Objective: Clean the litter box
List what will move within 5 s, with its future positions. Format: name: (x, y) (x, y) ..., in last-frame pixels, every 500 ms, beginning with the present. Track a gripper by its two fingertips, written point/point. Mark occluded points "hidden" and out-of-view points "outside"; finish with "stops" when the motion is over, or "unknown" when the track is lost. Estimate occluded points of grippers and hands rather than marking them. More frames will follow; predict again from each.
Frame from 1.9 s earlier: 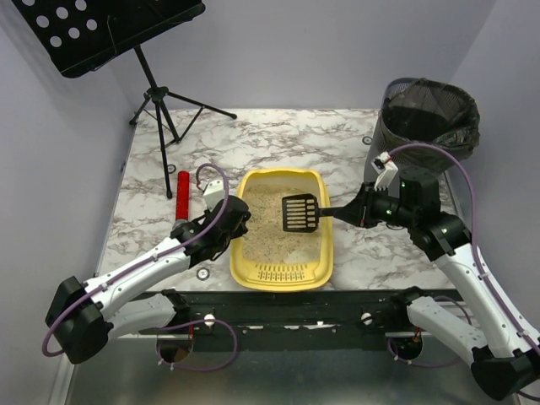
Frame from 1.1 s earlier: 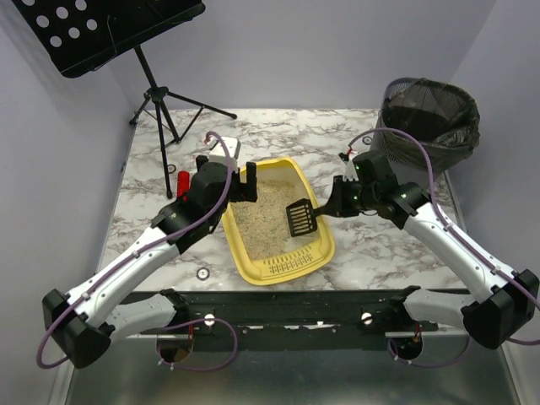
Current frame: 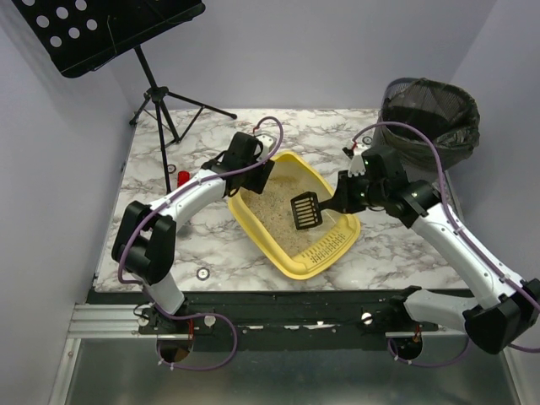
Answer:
yellow litter box: (293, 215) (296, 224) (292, 227) (288, 230) (283, 232) (282, 231) (281, 232) (280, 232) (282, 228) stops
black slotted scoop: (316, 208) (320, 224) (307, 231) (294, 237) (280, 237) (275, 230) (271, 226) (282, 214) (295, 213) (301, 210) (303, 209)
robot's left gripper: (247, 177)/(263, 184) (242, 189)/(256, 195) (234, 197)/(249, 200) (233, 199)/(248, 200) (226, 204)/(242, 203) (225, 205)/(240, 203) (223, 206)/(238, 204) (222, 208)/(235, 206) (224, 207)/(235, 206) (229, 206)/(237, 206) (229, 206)/(237, 206)
robot's right gripper: (329, 205)/(333, 204) (334, 220)/(337, 220) (332, 230)/(335, 230) (309, 240)/(312, 241) (286, 237)/(289, 239) (280, 224)/(281, 227) (289, 223)/(290, 225) (306, 214)/(307, 216) (323, 215)/(324, 217) (328, 214)/(328, 216) (333, 212)/(333, 213)

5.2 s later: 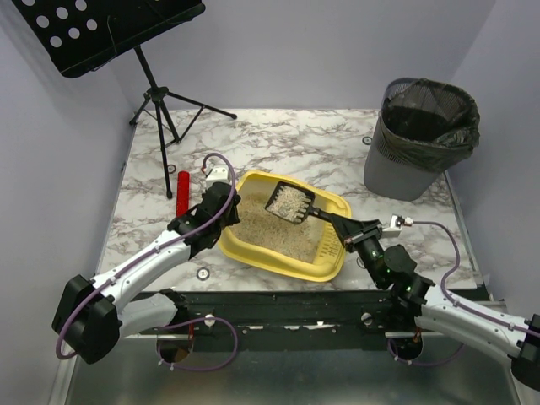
yellow litter box: (284, 225) (284, 225) (284, 225) (285, 226) (292, 238) (298, 241) (300, 231) (294, 226) stops
black slotted scoop: (305, 208) (302, 207) (300, 207) (299, 207) (305, 208) (310, 208) (315, 208) (321, 205) (320, 204) (319, 204) (318, 199)
pale litter clump: hidden hidden hidden (280, 209) (283, 210) (287, 210) (292, 208) (300, 204) (298, 204) (295, 203) (293, 197)
robot's left gripper: (229, 208)/(236, 207) (229, 208)/(236, 208) (228, 208)/(235, 208) (228, 208)/(235, 208) (238, 203)/(244, 204) (267, 189)/(270, 192) (280, 171)/(281, 174) (289, 166)/(290, 171) (292, 141)/(301, 165) (247, 135)/(275, 144) (222, 176)/(251, 177)
robot's right gripper: (331, 213)/(331, 215) (328, 207)/(328, 209) (327, 208)/(327, 210) (326, 209)/(326, 211) (329, 207)/(330, 209) (332, 215)/(333, 217) (342, 213)/(342, 215) (346, 210)/(347, 212) (346, 209)/(348, 211) (340, 210)/(341, 212) (343, 206)/(344, 208)

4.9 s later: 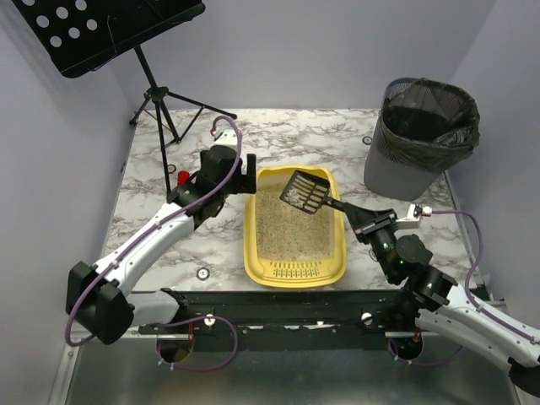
black slotted scoop: (319, 197) (316, 203) (313, 208) (312, 203) (322, 172) (331, 169) (381, 136) (455, 97) (421, 117) (426, 92) (386, 130)
pale litter clump: (293, 195) (291, 202) (288, 211) (289, 209) (294, 175) (303, 169) (353, 131) (440, 86) hidden hidden hidden
robot's left gripper: (224, 173)/(253, 176) (231, 198)/(257, 199) (234, 200)/(260, 200) (235, 203)/(261, 203) (234, 200)/(260, 199) (234, 210)/(259, 209) (234, 212)/(260, 211) (233, 213)/(259, 212) (234, 213)/(259, 212) (242, 219)/(263, 220) (247, 220)/(265, 221)
robot's right gripper: (345, 203)/(346, 205) (341, 206)/(343, 208) (340, 210)/(342, 211) (333, 209)/(335, 210) (347, 172)/(349, 173) (346, 180)/(348, 182) (414, 143)/(416, 146) (461, 93)/(464, 97) (433, 102)/(439, 104) (418, 100)/(424, 99) (407, 97)/(414, 95)

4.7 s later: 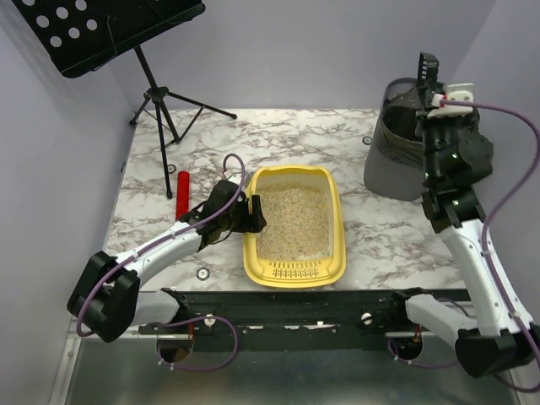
yellow litter box: (294, 226) (293, 227) (292, 227) (295, 226) (300, 221) (301, 212) (299, 209) stops
black slotted scoop: (428, 82) (357, 162) (303, 226) (305, 224) (316, 206) (332, 191) (337, 184) (343, 176) (343, 172) (326, 185) (325, 193)
robot's left gripper: (245, 220)/(265, 221) (247, 220)/(266, 221) (247, 221)/(264, 220) (251, 209)/(266, 212) (275, 189)/(283, 198) (286, 155)/(295, 177) (232, 145)/(261, 150) (224, 198)/(250, 194) (231, 199)/(256, 195) (225, 198)/(252, 194) (231, 212)/(254, 208)
robot's right gripper: (428, 90)/(435, 90) (349, 134)/(352, 132) (313, 213)/(316, 212) (320, 199)/(323, 197) (327, 193)/(331, 191) (343, 183)/(348, 182) (348, 181)/(352, 181) (356, 183)/(360, 182) (352, 167)/(357, 166) (330, 179)/(334, 177) (329, 186)/(333, 184)

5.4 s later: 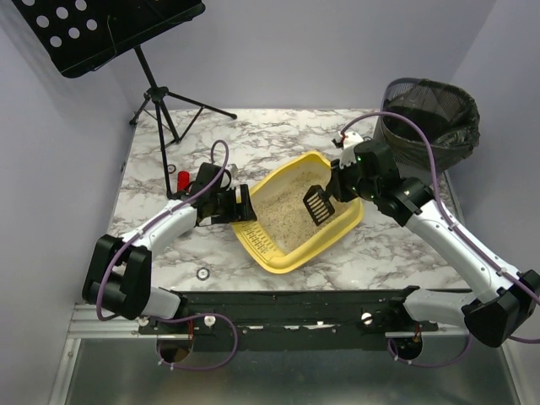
black slotted scoop: (324, 199) (298, 205) (278, 220) (292, 210) (281, 203) (280, 206) (301, 189) (312, 185) (317, 198) (323, 201) (320, 190)
robot's left gripper: (236, 219)/(256, 217) (240, 222)/(258, 220) (240, 223)/(258, 221) (240, 224)/(258, 221) (240, 225)/(257, 223) (240, 226)/(258, 223) (240, 227)/(257, 224) (228, 191)/(253, 193) (275, 152)/(290, 163) (288, 167)/(293, 170) (256, 181)/(259, 182)
robot's right gripper: (327, 188)/(331, 186) (295, 188)/(298, 186) (277, 209)/(280, 207) (305, 184)/(309, 182) (283, 185)/(287, 183) (271, 197)/(274, 196) (312, 162)/(316, 161) (315, 171)/(320, 169) (321, 186)/(325, 185) (328, 187)/(332, 186) (327, 177)/(331, 176)

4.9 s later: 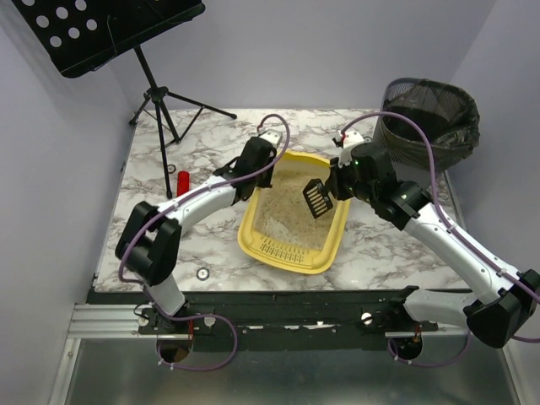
yellow litter box: (295, 213) (289, 219) (289, 219) (290, 219) (290, 219) (291, 219) (291, 219) (291, 219) (291, 219) (288, 222) (283, 225)
black slotted scoop: (323, 193) (309, 175) (297, 181) (286, 186) (274, 191) (302, 205) (308, 209) (297, 205) (288, 203) (282, 203) (276, 203)
robot's left gripper: (266, 174)/(269, 175) (244, 195)/(247, 195) (247, 195)/(249, 195) (247, 195)/(250, 194) (250, 194)/(252, 193) (250, 193)/(253, 193) (250, 193)/(253, 193) (249, 194)/(252, 193) (250, 194)/(252, 193) (248, 195)/(251, 195) (241, 197)/(244, 197)
robot's right gripper: (327, 183)/(331, 181) (308, 166)/(312, 164) (296, 175)/(300, 173) (265, 183)/(269, 181) (276, 177)/(280, 175) (312, 193)/(316, 192) (306, 192)/(310, 192) (306, 192)/(310, 193) (298, 196)/(301, 198) (293, 191)/(296, 194) (291, 192)/(293, 195)

